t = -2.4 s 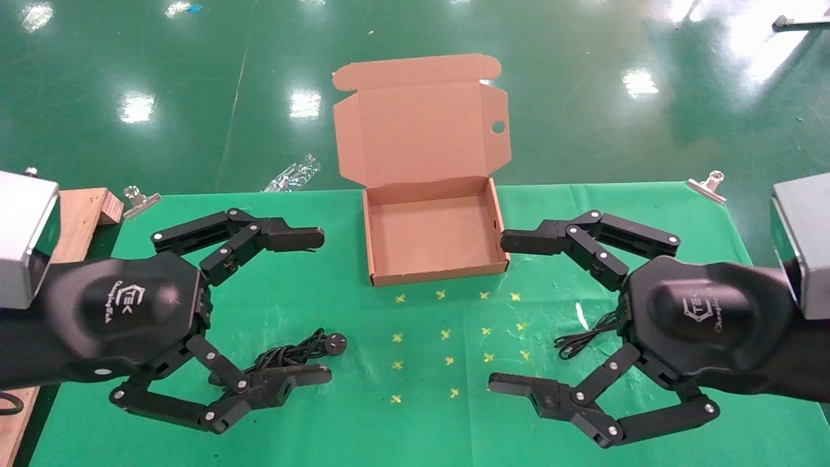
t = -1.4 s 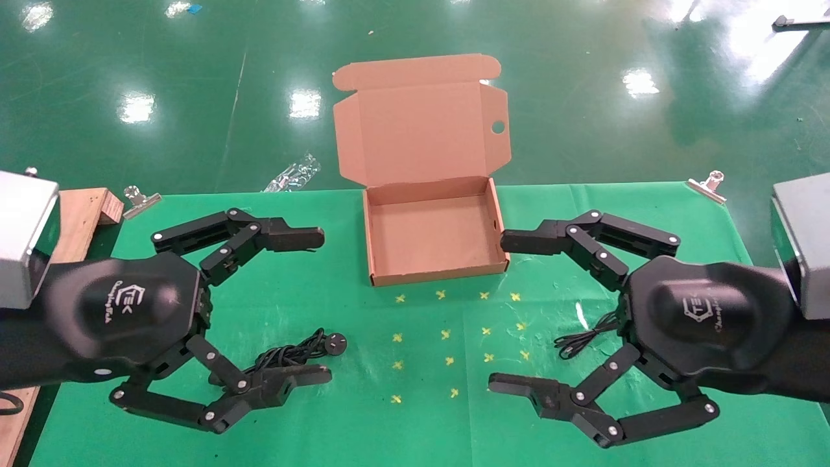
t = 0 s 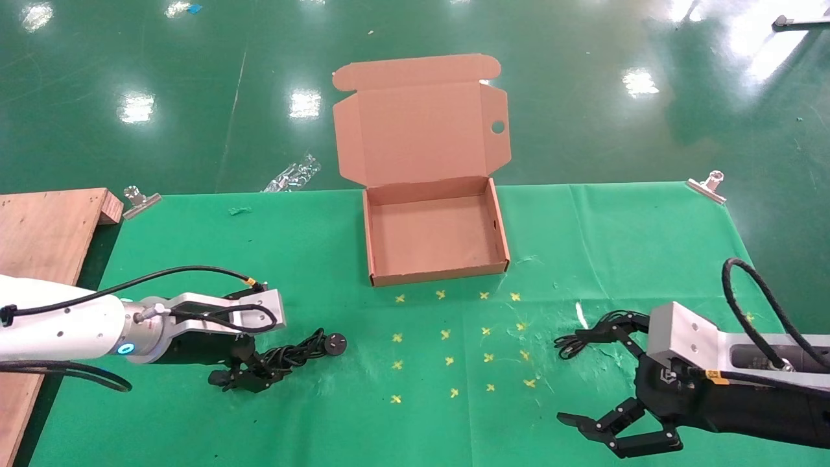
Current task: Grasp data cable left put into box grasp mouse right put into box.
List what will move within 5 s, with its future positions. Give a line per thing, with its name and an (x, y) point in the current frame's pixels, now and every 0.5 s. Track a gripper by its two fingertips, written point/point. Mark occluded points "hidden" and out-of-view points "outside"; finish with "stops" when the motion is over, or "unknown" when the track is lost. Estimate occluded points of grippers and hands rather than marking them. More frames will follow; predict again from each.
black bundled data cable: (279, 359) (279, 359) (279, 359) (279, 359) (279, 353) (279, 344) stops
robot's left gripper: (280, 371)/(275, 321) (277, 373)/(271, 325) (277, 373)/(271, 325) (277, 373)/(271, 325) (278, 368)/(274, 330) (280, 358)/(278, 339) (280, 355)/(279, 342) (277, 363)/(276, 351) stops
robot's right gripper: (573, 404)/(586, 341) (604, 393)/(613, 337) (604, 352)/(610, 303) (604, 346)/(610, 299) (602, 344)/(607, 304) (600, 336)/(603, 313) (600, 327)/(601, 320) (600, 321)/(600, 317) stops

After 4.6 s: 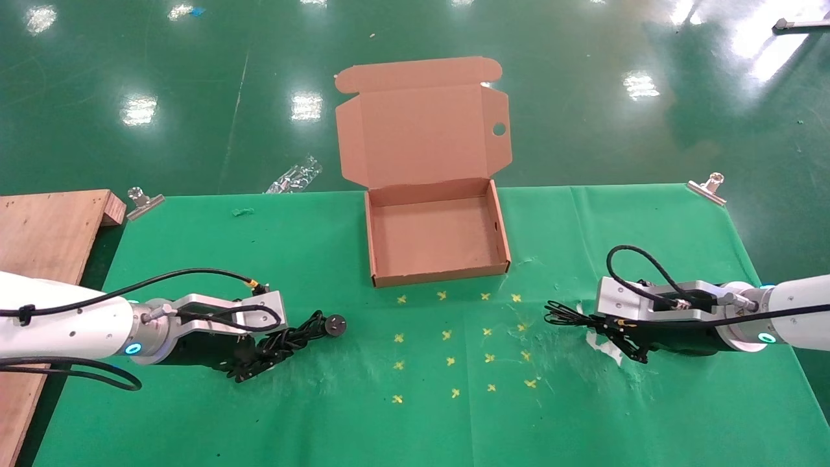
robot's left gripper: (278, 366)/(277, 354) (278, 367)/(277, 355) (277, 368)/(276, 356) (277, 368)/(276, 356) (278, 353)/(277, 340) (282, 343)/(278, 319) (275, 359)/(271, 317) (273, 360)/(269, 316) (273, 361)/(270, 328) (273, 358)/(272, 343) (273, 358)/(272, 346)
robot's right gripper: (599, 320)/(600, 316) (599, 321)/(600, 315) (599, 323)/(601, 313) (599, 320)/(600, 316) (579, 329)/(580, 326) (571, 343)/(573, 329) (581, 356)/(584, 321) (595, 366)/(599, 318) (600, 359)/(605, 311) (588, 337)/(595, 297) (587, 328)/(591, 305)

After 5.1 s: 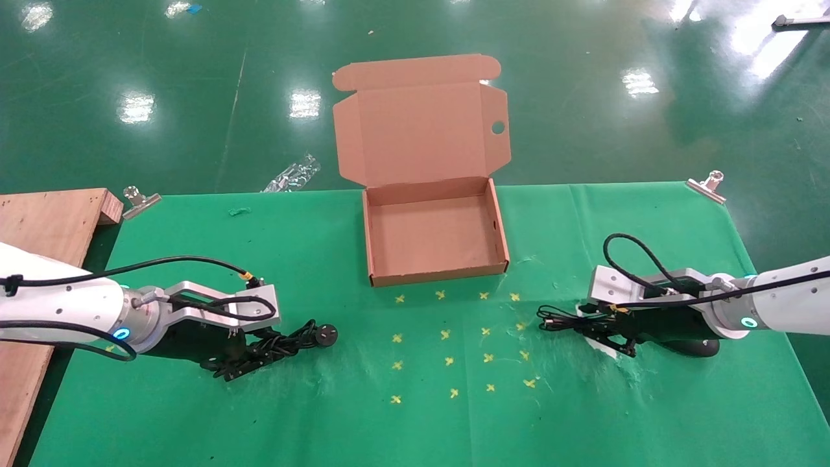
black bundled data cable: (271, 346) (300, 289) (357, 255) (432, 236) (444, 234) (439, 236) stops
black wired mouse: (685, 337) (670, 320) (638, 285) (595, 240) (541, 236) (485, 243) (429, 250) stops
robot's left gripper: (273, 358)/(272, 346) (289, 317)/(287, 305) (402, 242)/(400, 230) (432, 222)/(430, 209) (322, 151)/(309, 130) (291, 141)/(266, 106) (294, 145)/(265, 104) (295, 146)/(266, 104) (306, 167)/(277, 127) (330, 207)/(303, 168) (346, 241)/(322, 194)
robot's right gripper: (587, 324)/(590, 305) (598, 275)/(599, 270) (631, 176)/(633, 172) (601, 135)/(603, 130) (488, 127)/(490, 122) (433, 173)/(434, 169) (435, 176)/(437, 166) (434, 200)/(441, 171) (441, 233)/(457, 182) (461, 266)/(480, 199) (496, 320)/(509, 230)

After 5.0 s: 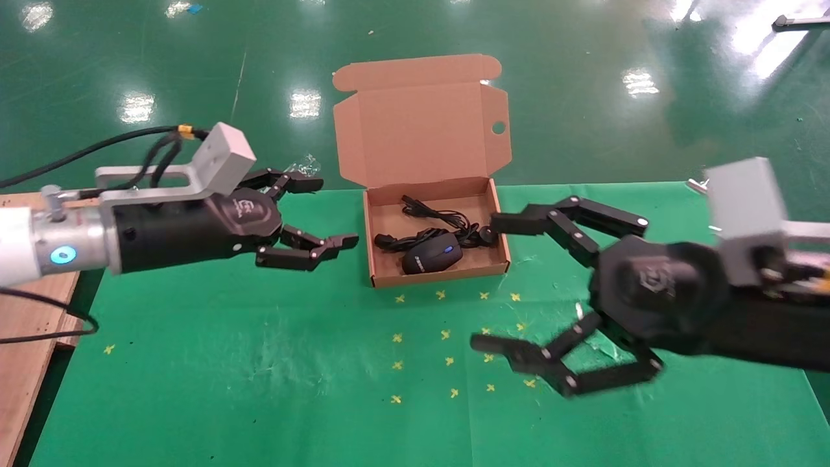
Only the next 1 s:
robot's left gripper: (346, 241)/(322, 194) (342, 294)/(326, 223) (310, 379)/(310, 265)
robot's right gripper: (496, 320)/(509, 230) (519, 358)/(526, 251) (520, 359)/(526, 251)

